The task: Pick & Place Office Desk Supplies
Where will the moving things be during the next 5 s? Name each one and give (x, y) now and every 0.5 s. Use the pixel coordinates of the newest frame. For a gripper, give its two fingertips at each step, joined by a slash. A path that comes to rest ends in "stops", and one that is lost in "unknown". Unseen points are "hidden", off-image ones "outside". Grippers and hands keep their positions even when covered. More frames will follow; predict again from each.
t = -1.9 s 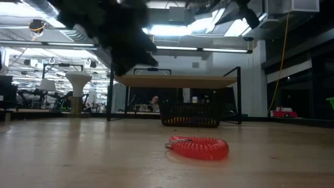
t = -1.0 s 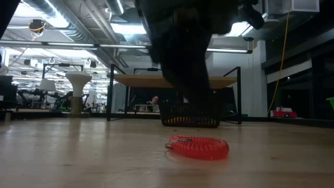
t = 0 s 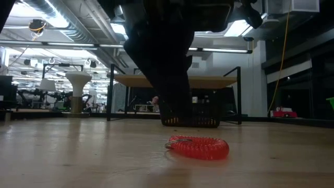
red coiled keychain: (198, 147) (196, 146) (195, 146) (197, 142) (216, 65) (183, 50) (185, 45) (185, 49) (186, 50) (190, 54) (193, 82)
robot's left gripper: (185, 123)/(185, 122) (192, 136)/(193, 137) (184, 150)/(185, 155) (185, 151)/(185, 151) (207, 65)/(207, 65) (178, 45)/(178, 44) (180, 42)/(180, 42) (181, 46)/(181, 46) (181, 47)/(181, 47) (186, 52)/(186, 51) (190, 77)/(190, 77)
robot's right gripper: (210, 10)/(218, 22) (209, 9)/(217, 21) (209, 9)/(217, 21) (209, 9)/(217, 21) outside outside outside outside outside outside outside

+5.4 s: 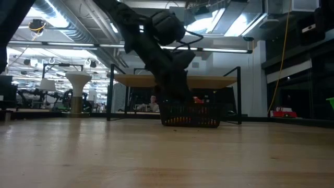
red coiled keychain: (194, 104) (192, 111) stops
robot's left gripper: (191, 103)/(191, 103) (186, 102)/(191, 99) (185, 42)/(190, 33) outside outside outside outside outside outside (57, 25)/(43, 8) (55, 38)/(42, 22)

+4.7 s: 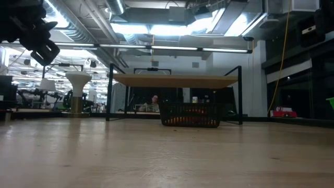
robot's left gripper: (55, 32)/(42, 15) (56, 39)/(41, 25) stops

